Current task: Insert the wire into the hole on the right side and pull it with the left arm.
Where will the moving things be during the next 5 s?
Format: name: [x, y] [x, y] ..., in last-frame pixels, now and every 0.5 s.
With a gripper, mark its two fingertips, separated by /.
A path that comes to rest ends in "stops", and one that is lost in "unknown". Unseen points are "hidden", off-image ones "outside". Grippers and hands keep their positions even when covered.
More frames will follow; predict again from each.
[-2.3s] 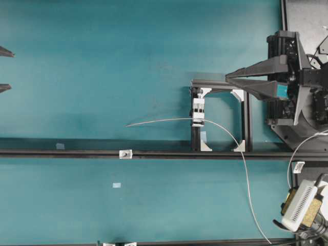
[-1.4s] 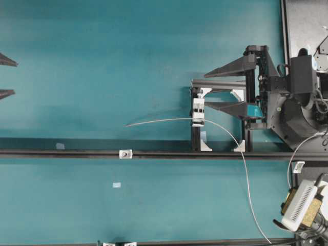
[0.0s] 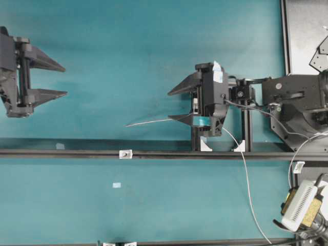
thin white wire: [232, 137] [232, 137] [232, 137] [232, 137] [232, 137] [232, 137] [232, 137] [224, 137] [225, 138] [232, 141] [230, 145]
robot's left gripper: [64, 65]/[67, 102] [67, 66]/[70, 102] [67, 66]/[70, 102] [67, 66]/[70, 102] [67, 67]/[70, 103] [67, 66]/[70, 102] [67, 66]/[70, 102] [72, 65]/[75, 101] [77, 64]/[80, 101] [85, 78]/[85, 115] [91, 93]/[89, 129]
robot's right gripper: [171, 119]/[172, 92] [162, 124]/[163, 98] [155, 127]/[156, 101] [153, 127]/[154, 102] [151, 127]/[153, 102] [152, 116]/[152, 113] [152, 114]/[152, 114] [158, 108]/[158, 107] [178, 97]/[178, 96] [185, 104]/[185, 104] [179, 120]/[179, 119]

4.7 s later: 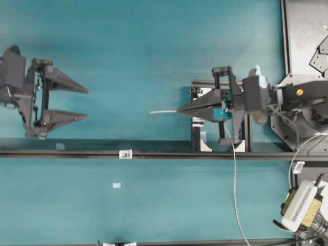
thin white wire: [232, 143] [229, 147] [221, 162] [221, 164] [219, 166] [218, 166] [218, 166] [217, 164] [217, 164] [215, 165] [211, 165]
robot's left gripper: [87, 85]/[86, 121] [93, 99]/[90, 135] [99, 112]/[93, 148] [102, 119]/[96, 154] [106, 124]/[100, 159] [107, 128]/[100, 164] [110, 133]/[102, 168] [111, 134]/[104, 169] stops
robot's right gripper: [183, 112]/[183, 111] [178, 125]/[178, 124] [169, 147]/[169, 147] [168, 152]/[168, 151] [167, 156]/[167, 155] [165, 155]/[165, 154] [165, 155]/[165, 154] [165, 153]/[165, 152] [164, 153]/[164, 153] [162, 155]/[162, 154] [158, 154]/[158, 153]

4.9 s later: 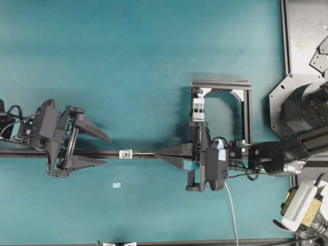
thin white wire: [212, 165] [205, 164] [199, 166] [193, 168] [191, 169] [188, 169] [187, 170] [187, 170] [187, 170] [186, 170] [183, 170]
robot's left gripper: [111, 135]/[104, 169] [113, 135]/[106, 170] [113, 135]/[106, 170] [113, 135]/[106, 169] [113, 134]/[106, 169] [116, 136]/[109, 171] [119, 140]/[113, 174] [118, 157]/[117, 159] stops
robot's right gripper: [159, 155]/[159, 154] [153, 152]/[153, 151] [146, 152]/[146, 152] [141, 154]/[141, 153] [138, 156]/[138, 155] [136, 155]/[136, 154] [136, 155]/[136, 154] [136, 155]/[136, 154] [136, 155]/[136, 154] [136, 156]/[136, 155] [138, 167]/[140, 141]

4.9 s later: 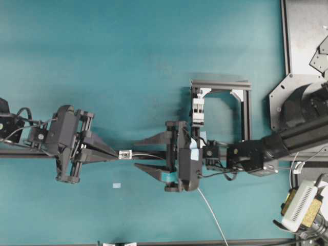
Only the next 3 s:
thin white wire: [184, 170] [174, 172] [165, 171] [161, 169] [157, 167] [154, 166] [152, 166]
robot's left gripper: [116, 157]/[116, 157] [107, 155]/[107, 155] [81, 147]/[81, 147] [64, 147]/[64, 147] [61, 147]/[61, 147] [62, 143]/[60, 151] [66, 126]/[58, 163]

